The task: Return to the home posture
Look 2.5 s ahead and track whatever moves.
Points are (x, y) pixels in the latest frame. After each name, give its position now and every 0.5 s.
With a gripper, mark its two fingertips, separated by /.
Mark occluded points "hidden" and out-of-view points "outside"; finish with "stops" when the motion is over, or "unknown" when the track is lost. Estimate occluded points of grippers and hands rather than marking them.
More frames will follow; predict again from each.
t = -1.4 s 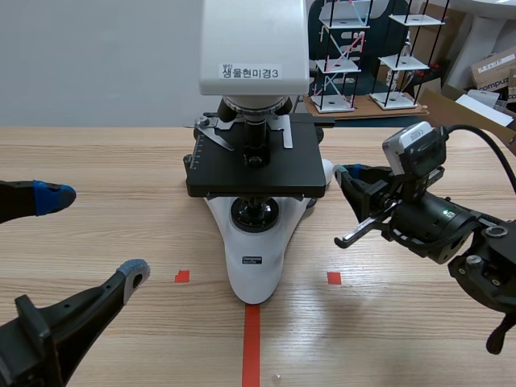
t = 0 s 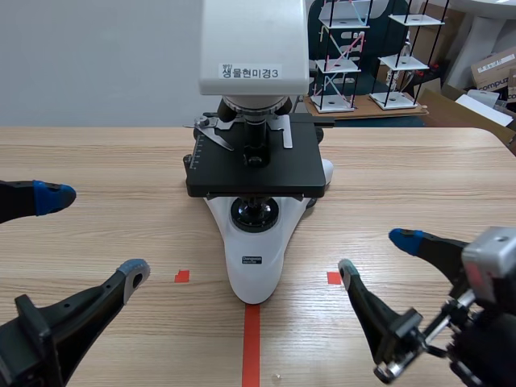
robot's right gripper: (352, 261)/(396, 233) (384, 254)/(453, 209) (386, 262)/(454, 217) stops

